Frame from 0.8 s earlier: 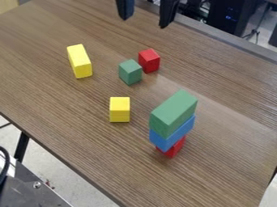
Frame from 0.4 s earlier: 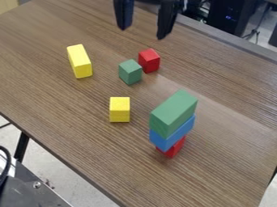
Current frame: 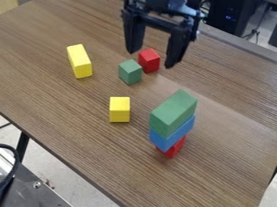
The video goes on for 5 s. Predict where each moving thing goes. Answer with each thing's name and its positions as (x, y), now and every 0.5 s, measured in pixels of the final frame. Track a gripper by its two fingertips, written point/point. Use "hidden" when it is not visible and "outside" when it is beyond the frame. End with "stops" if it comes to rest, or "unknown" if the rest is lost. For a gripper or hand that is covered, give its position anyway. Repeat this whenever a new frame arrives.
long green block: (173, 114) (173, 114) (173, 114) (173, 114) (173, 114) (174, 117) (177, 94) (189, 100) (182, 96) (171, 80) (166, 73)
black robot gripper: (132, 53)/(168, 67) (142, 72)/(179, 89) (151, 87)/(188, 107) (158, 96)/(195, 117) (159, 103)/(195, 124) (162, 108)/(189, 124) (166, 87)/(193, 102) (177, 92)/(205, 106) (170, 90)/(199, 102) (158, 75)/(188, 84) (153, 69)/(182, 76)

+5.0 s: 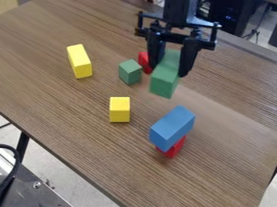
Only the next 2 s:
long green block: (166, 73) (153, 73) (147, 77) (149, 92) (151, 100)
black robot gripper: (153, 69)/(182, 76) (141, 69)/(167, 75) (136, 72)/(161, 77) (133, 76)/(164, 84) (131, 79)/(165, 89)

